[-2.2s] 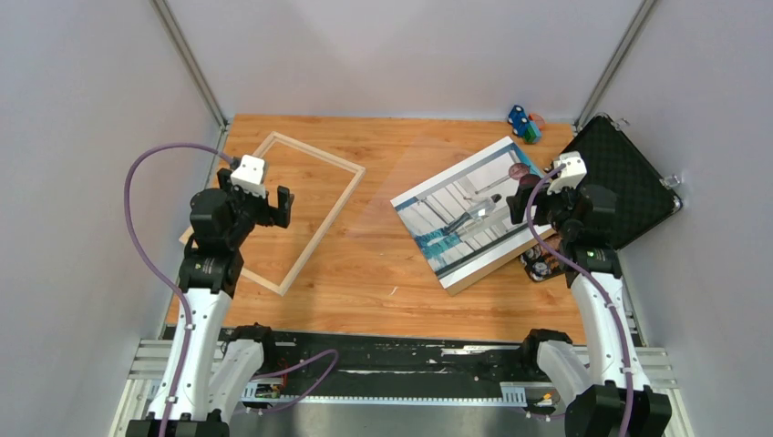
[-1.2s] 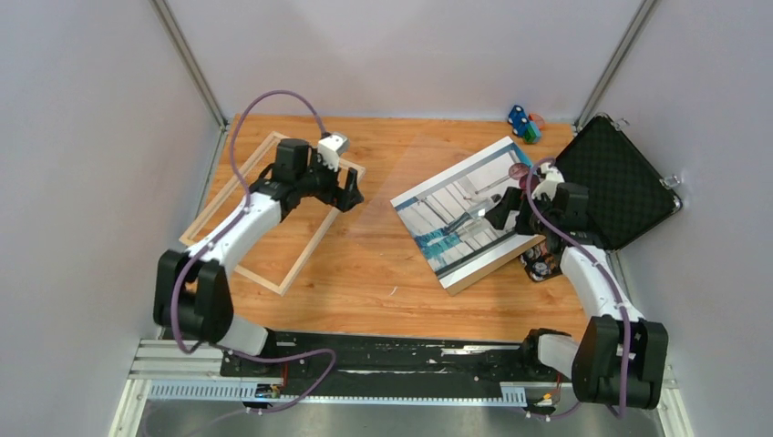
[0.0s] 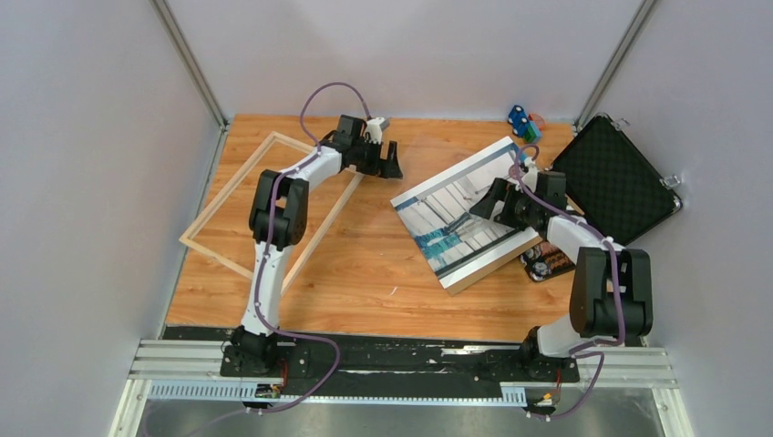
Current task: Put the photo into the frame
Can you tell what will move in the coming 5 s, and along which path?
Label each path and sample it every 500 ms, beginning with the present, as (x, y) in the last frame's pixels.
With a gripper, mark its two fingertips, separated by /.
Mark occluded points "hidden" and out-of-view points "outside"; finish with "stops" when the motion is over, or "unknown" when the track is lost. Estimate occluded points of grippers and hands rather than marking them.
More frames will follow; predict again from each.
clear plastic sheet: (437, 211) (437, 211) (437, 211) (437, 211) (436, 210) (436, 209) (436, 207) (433, 200) (427, 187) stops
robot's left gripper: (383, 173)/(403, 177) (393, 176)/(410, 180) (394, 182)/(406, 182) (392, 186)/(398, 186) (391, 182)/(395, 182) (397, 187)/(399, 186) (401, 191)/(401, 191) (389, 178)/(389, 178) (382, 165)/(382, 165) (380, 173)/(380, 173) (385, 177)/(385, 177)
robot's right gripper: (471, 210)/(494, 218) (469, 207)/(492, 216) (469, 207)/(491, 216) (469, 207)/(491, 215) (469, 207)/(491, 215) (469, 206)/(492, 214) (469, 206)/(491, 213) (475, 197)/(498, 202) (470, 204)/(491, 207) (467, 206)/(484, 204) (460, 207)/(474, 203)

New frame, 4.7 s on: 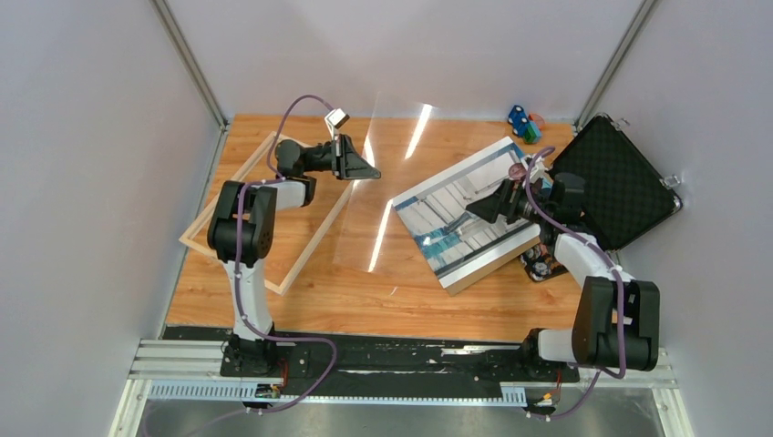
clear plastic sheet: (424, 186) (425, 189) (428, 191) (428, 193) (430, 197) (433, 211) (440, 216) stops
robot's left gripper: (381, 174)/(381, 174) (387, 180)/(387, 180) (387, 179)/(387, 179) (385, 178)/(385, 178) (385, 179)/(383, 179) (370, 171)/(369, 170) (335, 166)/(349, 169) (249, 170)/(278, 169) (213, 196)/(243, 196) (203, 201)/(231, 201) (211, 206)/(228, 207)
robot's right gripper: (466, 205)/(482, 203) (458, 208)/(469, 204) (460, 210)/(466, 205) (465, 210)/(466, 208) (465, 211)/(465, 210) (467, 207)/(467, 206) (468, 201)/(468, 201) (470, 188)/(470, 188) stops

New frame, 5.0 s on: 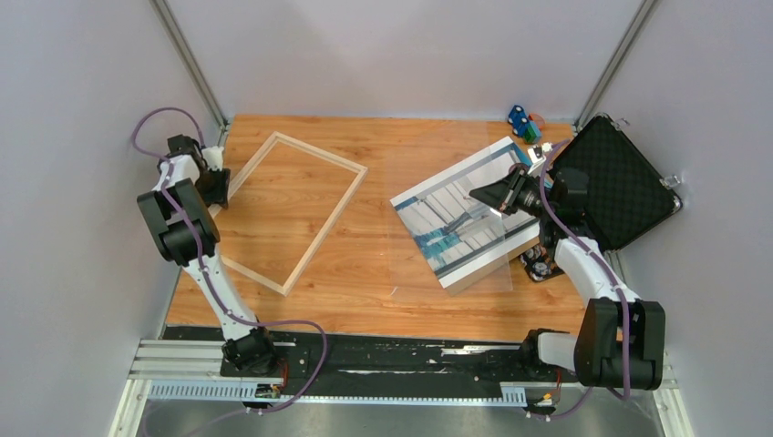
light wooden picture frame: (279, 206) (297, 204) (314, 214) (329, 222) (337, 211) (342, 214) (360, 217) (363, 222) stops
clear plastic sheet: (443, 211) (443, 211) (440, 197) (435, 189) (431, 187) (429, 188) (427, 190) (424, 192) (408, 194) (388, 196) (379, 193)
robot's left gripper: (212, 207)/(227, 207) (234, 220)/(236, 220) (254, 235)/(256, 235) (269, 238)/(271, 238) (274, 233)/(276, 233) (281, 239)/(283, 238) (299, 245)/(302, 244) (299, 244)/(316, 240) (298, 243)/(315, 236) (292, 240)/(311, 233) (285, 235)/(305, 231)
robot's right gripper: (470, 191)/(470, 191) (470, 190)/(470, 190) (467, 171)/(468, 171) (468, 160)/(468, 160) (465, 158)/(465, 159) (460, 161)/(460, 161) (458, 163)/(458, 163) (454, 167)/(454, 167) (437, 167)/(437, 167) (414, 176)/(414, 176) (410, 164)/(410, 164)

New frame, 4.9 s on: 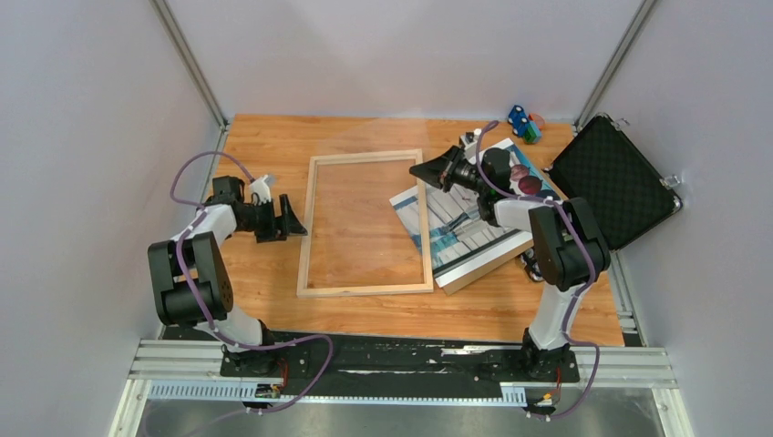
clear plastic sheet: (379, 193) (377, 193) (372, 195) (370, 196) (369, 196) (368, 197) (368, 201) (368, 203) stops
robot's left gripper: (287, 237)/(307, 232) (288, 229)/(307, 227) (307, 206)/(317, 202) (325, 201)/(331, 197) (330, 193)/(330, 193) (330, 187)/(330, 187) (328, 189)/(328, 189) (326, 192)/(327, 192) (319, 195)/(328, 192) (284, 186)/(298, 182) (282, 209)/(300, 204)
robot's right gripper: (411, 168)/(411, 168) (411, 164)/(411, 165) (408, 169)/(408, 170) (405, 171)/(405, 171) (407, 172)/(407, 172) (407, 181)/(408, 183) (405, 192)/(406, 193) (406, 198)/(406, 198) (407, 188)/(407, 188) (406, 185)/(406, 186) (400, 188)/(400, 188)

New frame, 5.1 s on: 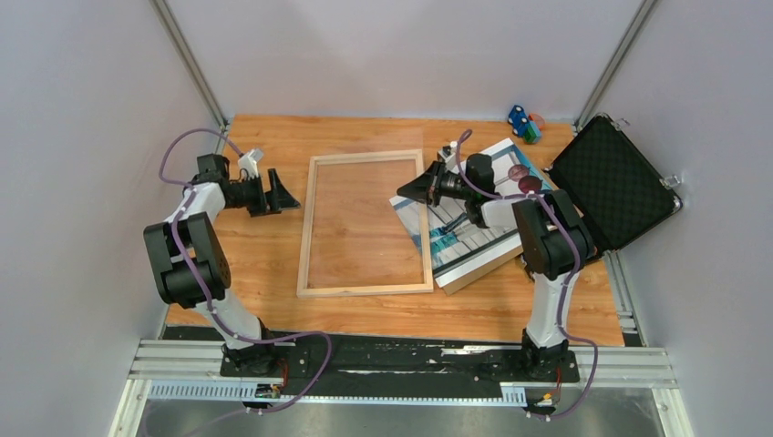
robot's left gripper: (282, 210)/(300, 205) (279, 208)/(299, 203) (281, 210)/(300, 205) (293, 222)/(309, 215) (302, 226)/(309, 222) stops

